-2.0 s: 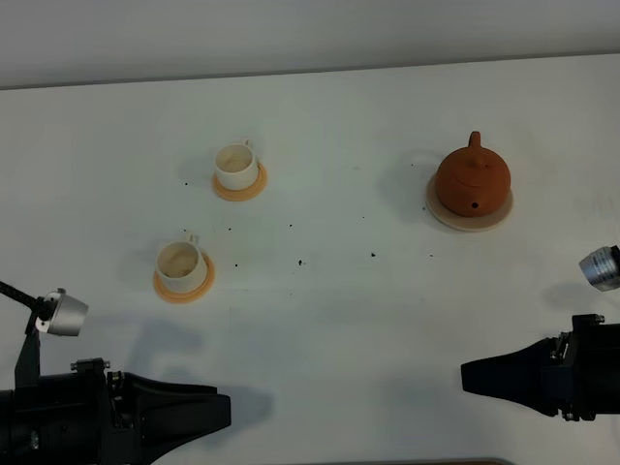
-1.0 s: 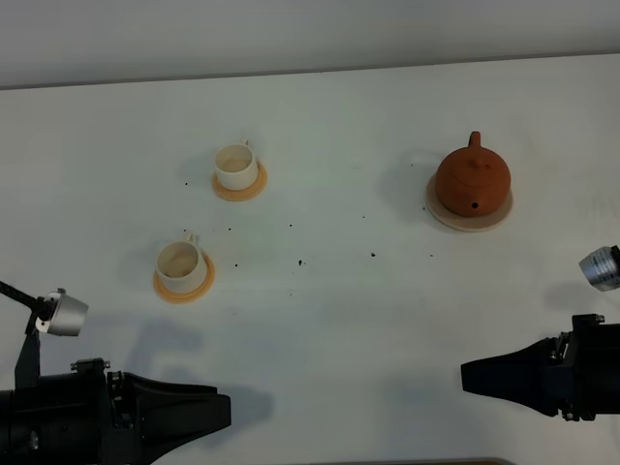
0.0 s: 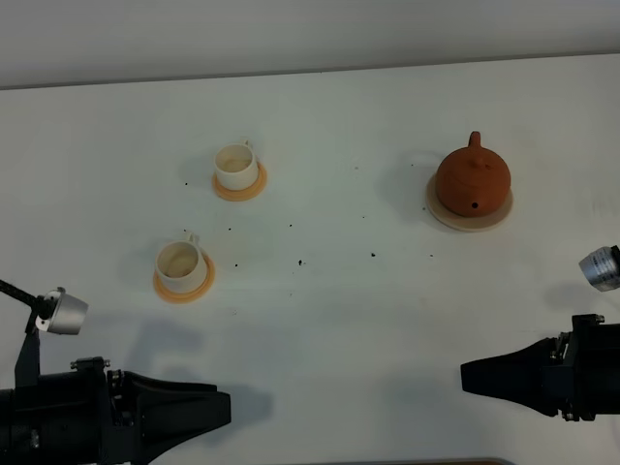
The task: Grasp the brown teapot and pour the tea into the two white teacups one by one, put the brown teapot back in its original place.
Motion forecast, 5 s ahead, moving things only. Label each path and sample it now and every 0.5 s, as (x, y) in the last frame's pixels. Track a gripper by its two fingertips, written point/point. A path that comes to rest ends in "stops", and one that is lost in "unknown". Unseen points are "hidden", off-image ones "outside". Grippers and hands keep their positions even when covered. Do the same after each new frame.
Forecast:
left gripper: (230, 408)/(217, 398) (228, 387)/(214, 380) (213, 281)/(200, 276) (200, 262)/(187, 259) (187, 242)/(175, 242) (166, 226)/(156, 225) outside outside outside outside outside
right gripper: (462, 378)/(465, 375) (461, 371)/(464, 369) (459, 291)/(462, 288) (463, 267)/(466, 264) (467, 243)/(470, 241) (485, 229)/(488, 228) (497, 228)/(500, 227) (500, 228)/(503, 227) (499, 228)/(502, 228) (495, 230)/(498, 229) (492, 231)/(495, 230)

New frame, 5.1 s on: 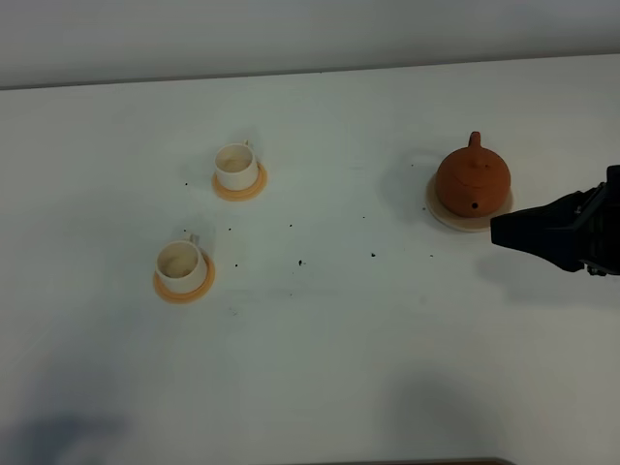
brown clay teapot: (473, 180) (473, 180) (473, 180) (473, 180) (473, 180) (474, 179) (478, 176) (481, 177) stops
right gripper: (491, 232)/(494, 230) (498, 163)/(501, 161) (476, 87)/(479, 81) (445, 110)/(480, 108) (441, 128)/(477, 123) (448, 138)/(482, 133) (467, 131)/(497, 130) (493, 142)/(526, 132) (518, 154)/(555, 135) stops

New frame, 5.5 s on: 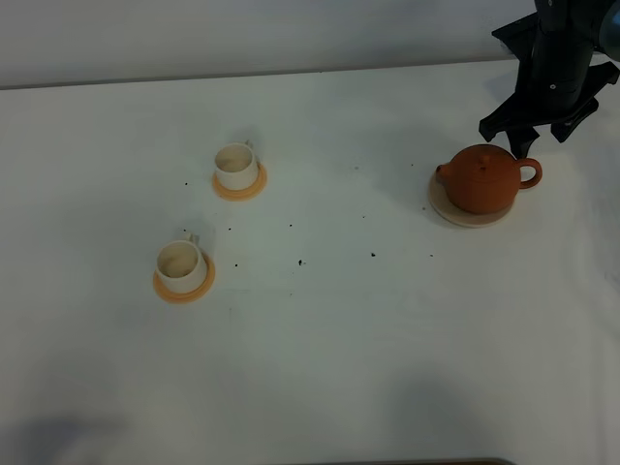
brown clay teapot: (485, 178) (486, 179) (486, 180) (480, 183) (467, 184) stops
right gripper: (520, 158)/(560, 139) (522, 161)/(564, 146) (526, 172)/(568, 159) (526, 199)/(567, 187) (506, 211)/(547, 202) (490, 203)/(531, 196) (472, 187)/(511, 182) (471, 206)/(508, 201) (470, 213)/(508, 204) (475, 215)/(510, 207) (477, 218)/(510, 209)

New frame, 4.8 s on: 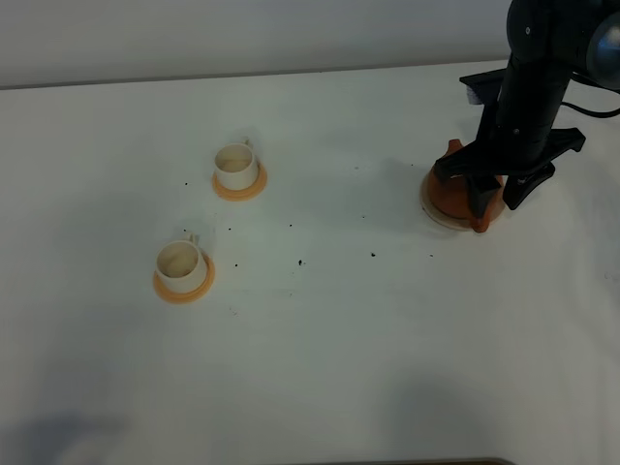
brown clay teapot: (465, 184) (465, 184) (465, 184) (465, 182) (465, 184) (465, 182) (465, 177) (468, 164) (433, 143) (372, 130) (323, 126)
right gripper: (478, 217)/(511, 208) (476, 219)/(509, 210) (475, 224)/(506, 214) (472, 213)/(505, 204) (479, 213)/(501, 208) (482, 211)/(500, 206) (486, 206)/(500, 202) (490, 193)/(505, 188) (459, 172)/(473, 167) (398, 160)/(409, 154) (350, 154)/(361, 148)

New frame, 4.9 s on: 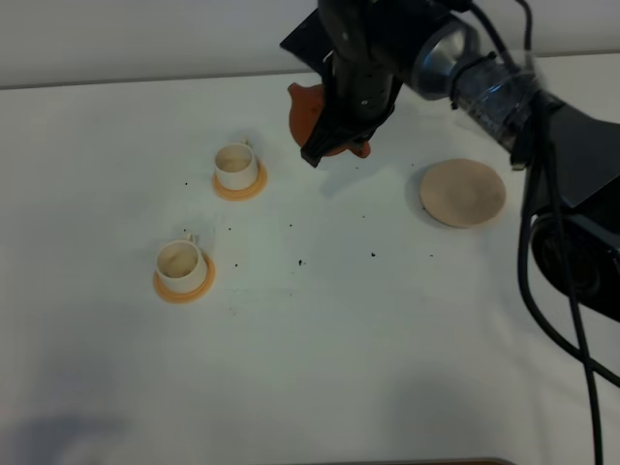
brown clay teapot: (325, 120) (318, 145) (294, 154) (292, 147) (289, 139) (286, 134) (283, 134) (280, 132) (277, 129) (275, 126) (275, 123)
right gripper: (351, 150)/(361, 144) (349, 166)/(359, 159) (330, 170)/(339, 162) (328, 156)/(336, 148) (326, 142)/(332, 135) (324, 130)/(329, 123) (321, 125)/(325, 118) (317, 118)/(321, 112) (312, 111)/(316, 105) (309, 106)/(313, 100) (308, 101)/(312, 96)

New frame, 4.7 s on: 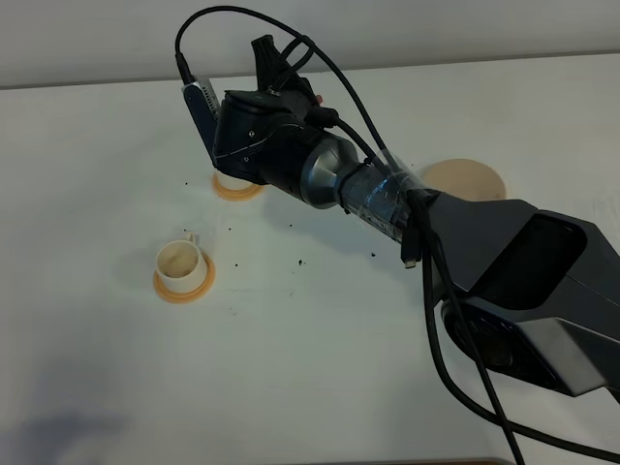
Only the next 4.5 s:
brown clay teapot: (275, 125) (275, 121) (275, 117) (276, 112) (277, 107) (277, 106) (276, 104) (276, 104) (276, 104) (278, 111)
right gripper: (308, 105)/(312, 99) (308, 100)/(312, 94) (309, 95)/(313, 89) (309, 89)/(313, 83) (310, 83)/(314, 77) (310, 80)/(314, 74) (309, 78)/(313, 72) (309, 78)/(313, 72) (309, 78)/(313, 72) (312, 87)/(316, 81)

